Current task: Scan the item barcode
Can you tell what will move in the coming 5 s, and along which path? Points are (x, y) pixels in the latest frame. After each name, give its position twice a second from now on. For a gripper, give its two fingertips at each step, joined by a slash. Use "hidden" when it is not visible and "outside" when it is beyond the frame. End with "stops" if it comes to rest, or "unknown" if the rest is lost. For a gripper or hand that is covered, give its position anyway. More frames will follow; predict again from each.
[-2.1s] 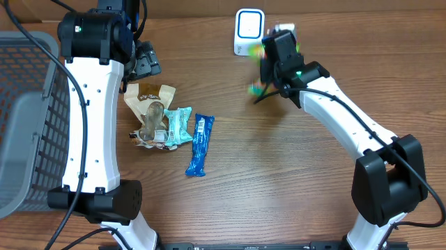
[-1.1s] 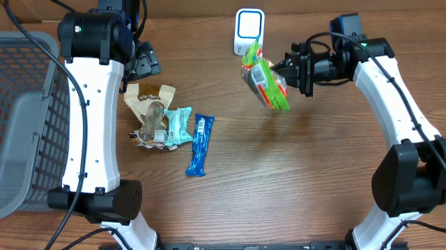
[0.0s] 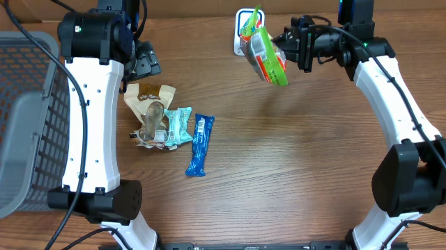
green candy bag: (263, 50) (261, 65) (257, 79) (253, 94) (247, 105) (240, 107) (247, 86) (268, 39) (272, 11) (256, 10) (260, 9)
robot's right gripper: (262, 48)/(262, 48) (267, 62)/(267, 63) (290, 76)/(290, 76) (272, 87)/(272, 87) (249, 99)/(249, 99) (246, 98)/(246, 98) (244, 73)/(244, 73) (272, 7)/(272, 7) (270, 3)/(270, 3) (260, 3)/(260, 3) (259, 8)/(259, 8)

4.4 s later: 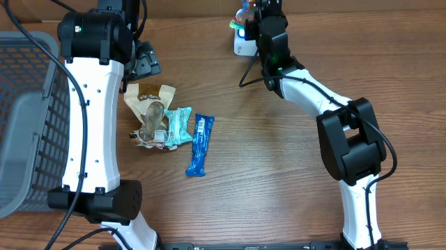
green candy bag: (255, 10) (259, 10) (263, 9) (263, 9) (263, 10) (241, 28) (280, 61) (354, 94) (359, 103) (363, 113) (367, 121)
robot's right gripper: (260, 3)/(260, 3) (259, 8)/(259, 8) (269, 4)/(269, 4) (267, 6)/(267, 6) (266, 4)/(266, 4) (244, 26)/(244, 26) (293, 58)/(293, 58) (362, 89)/(362, 89) (366, 109)/(366, 110) (336, 70)/(363, 84) (239, 102)/(258, 106)

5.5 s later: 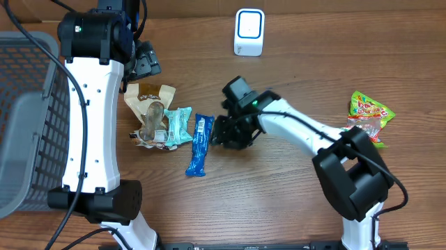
blue cookie pack: (200, 145) (200, 145) (231, 133) (247, 124) (247, 124) (246, 120) (248, 97) (250, 73) (256, 58) (260, 56) (261, 62)
robot's right gripper: (210, 143)/(223, 146) (199, 157)/(205, 158) (234, 142)/(235, 142) (257, 117)/(281, 109) (247, 120)/(266, 128) (249, 127)/(266, 127) (251, 131)/(252, 131) (254, 95)/(254, 95) (263, 75)/(263, 75) (266, 74)/(266, 74) (267, 80)/(268, 80)

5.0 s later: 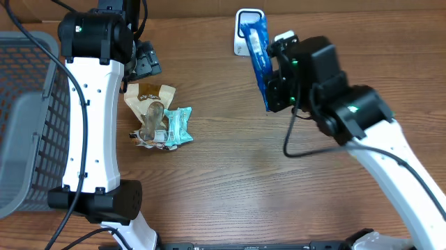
blue cookie pack: (261, 62) (265, 95) (269, 117) (269, 117) (269, 117) (269, 117) (269, 118) (272, 121) hidden (266, 22) (262, 25)
robot's right gripper: (267, 80)/(268, 80) (279, 106)/(279, 106) (252, 137)/(267, 126) (253, 92)/(275, 84) (274, 92)/(290, 94) (263, 101)/(275, 103) (264, 107)/(267, 108) (273, 104)/(274, 104) (266, 36)/(267, 36) outside (257, 19)/(258, 18)

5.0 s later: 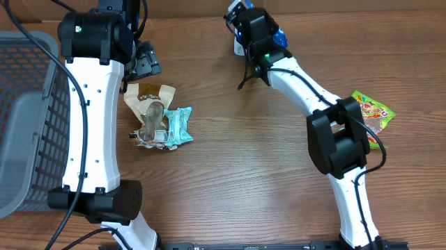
blue cookie pack: (262, 25) (265, 23) (266, 23) (266, 24) (255, 42) (276, 63) (322, 77) (369, 91) (368, 89) stops
robot's right gripper: (257, 19)/(258, 18) (257, 19)/(257, 18) (259, 21)/(260, 19) (256, 22)/(257, 20) (253, 48)/(254, 47) (339, 39)/(340, 40) (391, 86)/(392, 87) (382, 82)/(397, 108) (315, 47)/(338, 58) (204, 100)/(226, 99) (173, 112)/(192, 105)

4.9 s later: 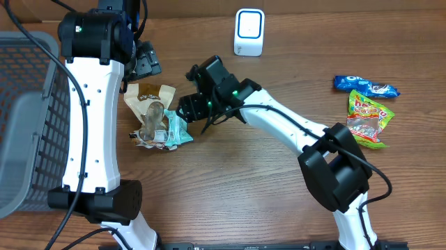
teal snack packet: (178, 126) (182, 126) (198, 126) (214, 126) (225, 126) (227, 127) (235, 117) (259, 74) (281, 43) (285, 28) (263, 19)
robot's right gripper: (177, 113)/(197, 106) (175, 119)/(194, 114) (192, 121)/(193, 121) (222, 112)/(244, 115) (222, 110)/(242, 100) (222, 116)/(230, 114) (226, 111)/(227, 111) (266, 54)/(267, 54) (303, 14)/(304, 14) (300, 7)/(301, 7) outside

